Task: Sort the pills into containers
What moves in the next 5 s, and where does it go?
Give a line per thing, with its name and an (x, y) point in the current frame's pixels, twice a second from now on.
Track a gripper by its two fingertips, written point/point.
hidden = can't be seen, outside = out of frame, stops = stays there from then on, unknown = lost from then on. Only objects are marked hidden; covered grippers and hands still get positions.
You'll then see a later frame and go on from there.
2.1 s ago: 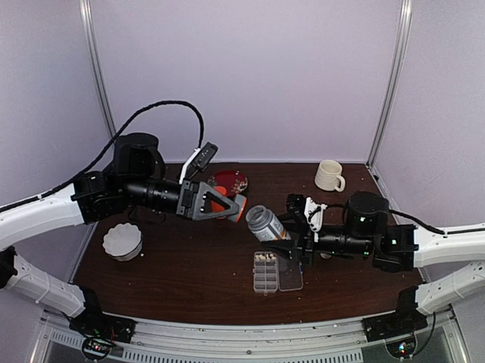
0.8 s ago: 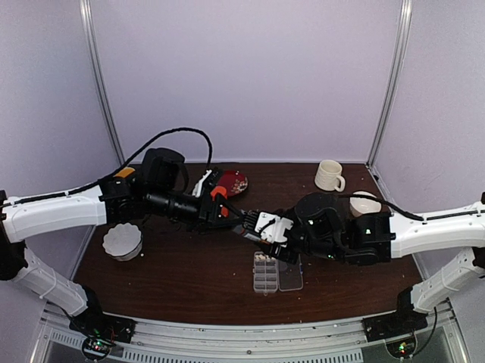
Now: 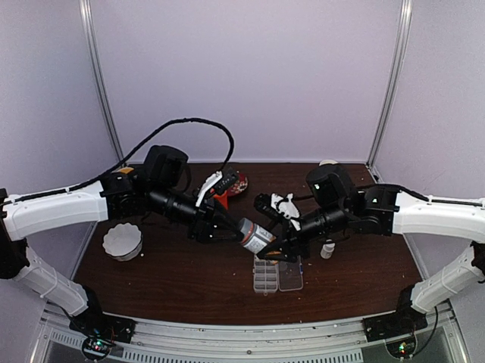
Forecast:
grey pill bottle with orange label: (262, 242) (262, 249) (262, 246) (263, 241) (263, 234) (260, 234) (258, 235) (258, 235) (259, 234) stops
grey bottle cap with orange rim: (244, 231) (243, 236) (242, 232) (245, 228) (245, 221) (241, 220) (238, 221) (237, 224) (237, 225) (238, 224) (241, 223)
robot's left gripper: (240, 228)/(242, 239) (245, 226)/(236, 248) (251, 214)/(233, 254) (225, 185)/(230, 229) (215, 195)/(228, 215) (232, 213)/(242, 225) (236, 220)/(242, 229) (237, 222)/(243, 228) (234, 228)/(244, 224) (241, 229)/(251, 217) (243, 230)/(254, 218)
robot's right gripper: (257, 255)/(259, 238) (259, 260)/(258, 248) (257, 257)/(256, 244) (261, 255)/(260, 241) (261, 246)/(262, 230) (254, 246)/(254, 228) (252, 247)/(252, 229) (252, 249)/(252, 230) (250, 245)/(254, 224) (257, 239)/(263, 216) (259, 240)/(264, 218)

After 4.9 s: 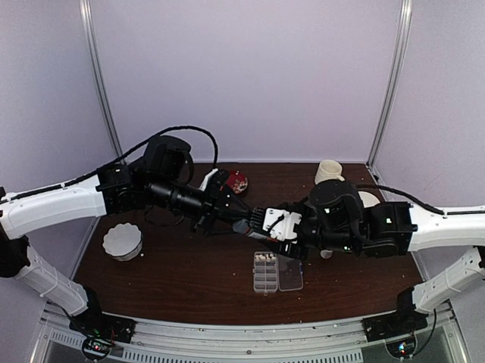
grey pill bottle with orange label: (261, 233) (262, 237) (263, 223) (267, 214) (271, 216) (272, 220) (272, 219) (273, 218) (274, 214) (275, 222) (275, 235)
grey bottle cap with orange rim: (241, 223) (242, 225) (249, 202) (255, 189) (258, 190) (258, 195) (257, 196) (257, 197) (258, 193) (259, 200) (257, 214)
robot's left gripper: (242, 230)/(253, 217) (242, 229)/(253, 224) (248, 207)/(256, 204) (254, 195)/(262, 193) (257, 195)/(265, 193) (256, 199)/(264, 199) (256, 200)/(263, 201) (254, 201)/(264, 199) (255, 198)/(267, 194) (258, 200)/(266, 206) (262, 212)/(261, 230)
robot's right gripper: (259, 240)/(264, 217) (256, 248)/(262, 229) (257, 230)/(266, 217) (260, 216)/(269, 210) (265, 217)/(271, 212) (266, 223)/(273, 215) (267, 227)/(274, 215) (265, 226)/(273, 212) (266, 222)/(275, 206) (267, 229)/(273, 214) (271, 246)/(271, 231)

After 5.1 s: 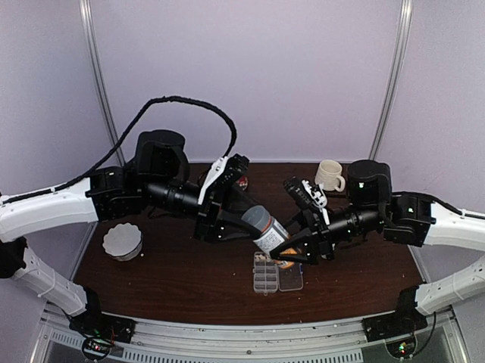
grey pill bottle with orange label: (275, 240) (274, 247) (282, 234) (280, 230) (278, 225) (279, 232) (280, 228) (282, 207) (282, 200) (278, 198) (268, 201)
grey bottle cap with orange rim: (256, 219) (254, 228) (265, 216) (264, 211) (262, 206) (262, 210) (264, 205) (269, 186) (266, 184) (257, 184) (243, 190)
robot's left gripper: (262, 214)/(259, 236) (264, 221)/(254, 247) (271, 211)/(267, 232) (265, 197)/(272, 206) (268, 203)/(265, 221) (276, 209)/(262, 235) (280, 212)/(245, 258) (251, 192)/(236, 236) (201, 183)/(218, 198) (207, 194)/(224, 179) (210, 204)/(227, 175)
robot's right gripper: (271, 251)/(270, 236) (272, 258)/(269, 243) (277, 246)/(277, 227) (273, 225)/(279, 207) (273, 238)/(273, 218) (279, 247)/(271, 229) (280, 242)/(270, 225) (278, 229)/(275, 210) (282, 203)/(290, 184) (269, 206)/(278, 184) (256, 210)/(263, 187)

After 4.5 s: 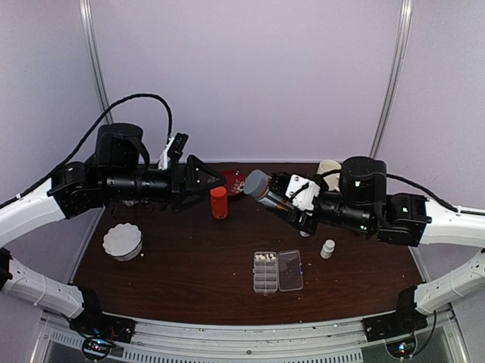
grey pill bottle with orange label: (278, 198) (267, 201) (259, 203) (257, 202) (258, 205) (265, 213) (270, 223) (265, 230) (267, 228) (269, 227) (269, 220)
grey bottle cap with orange rim: (256, 185) (242, 191) (233, 196) (231, 196) (234, 199) (243, 204) (251, 210) (244, 221) (245, 221) (246, 220) (247, 213)
robot's left gripper: (207, 196)/(225, 180) (211, 205)/(227, 175) (223, 203)/(234, 179) (228, 203)/(237, 184) (233, 204)/(243, 189) (242, 199)/(249, 203) (257, 202)/(253, 222) (253, 210)/(241, 236) (257, 198)/(238, 245) (224, 171)/(222, 228) (212, 174)/(219, 188)
robot's right gripper: (268, 206)/(277, 184) (256, 210)/(263, 187) (250, 214)/(256, 191) (247, 214)/(253, 191) (251, 219)/(255, 196) (260, 230)/(259, 208) (268, 238)/(264, 220) (265, 245)/(259, 227) (264, 244)/(258, 226) (267, 245)/(263, 226) (268, 233)/(267, 213)

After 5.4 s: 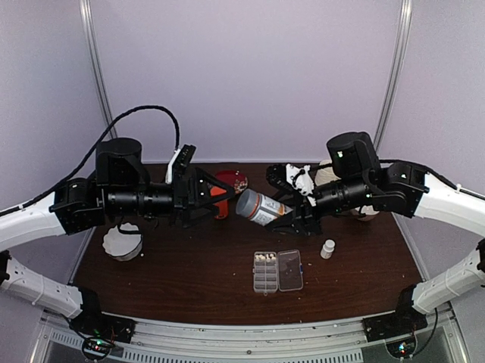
grey pill bottle with orange label: (269, 212) (265, 214) (261, 216) (262, 216) (263, 216) (268, 223) (263, 224) (264, 229) (270, 223) (269, 213) (256, 219)
grey bottle cap with orange rim: (248, 203) (242, 208) (238, 211) (238, 212) (240, 210) (246, 215) (240, 220) (242, 224) (248, 218) (247, 207) (232, 215)
robot's left gripper: (219, 210)/(234, 192) (231, 216)/(243, 186) (231, 216)/(242, 191) (233, 219)/(241, 204) (237, 209)/(246, 208) (250, 204)/(245, 229) (245, 210)/(234, 232) (249, 198)/(236, 239) (217, 173)/(220, 230) (193, 192)/(206, 193) (221, 221)/(234, 208)
robot's right gripper: (266, 226)/(267, 206) (261, 226)/(261, 204) (259, 230)/(259, 208) (258, 231)/(258, 209) (261, 232)/(258, 211) (268, 238)/(263, 219) (264, 237)/(258, 218) (266, 243)/(260, 225) (270, 237)/(267, 218) (268, 228)/(266, 207) (253, 233)/(252, 211)

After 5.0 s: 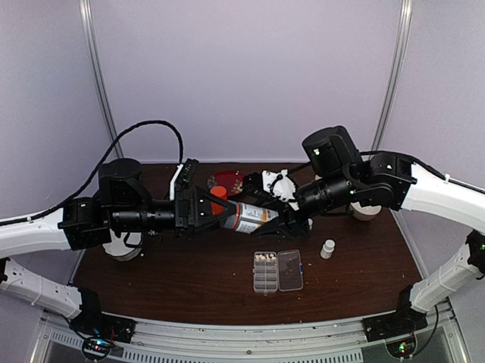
grey pill bottle with orange label: (255, 219) (252, 219) (249, 220) (251, 213) (252, 217) (258, 229) (258, 225) stops
grey bottle cap with orange rim: (230, 216) (228, 217) (225, 217) (227, 207) (230, 210) (236, 224) (236, 220) (236, 217) stops
robot's left gripper: (223, 222)/(235, 209) (227, 224)/(236, 213) (224, 223)/(232, 216) (223, 213)/(229, 222) (235, 222)/(235, 231) (223, 182)/(230, 209) (235, 199)/(247, 211) (236, 204)/(243, 213) (235, 210)/(242, 219) stops
robot's right gripper: (252, 233)/(252, 211) (251, 234)/(250, 212) (249, 234)/(248, 212) (248, 228)/(247, 207) (253, 233)/(249, 212) (260, 242)/(257, 223) (258, 237)/(257, 217) stops

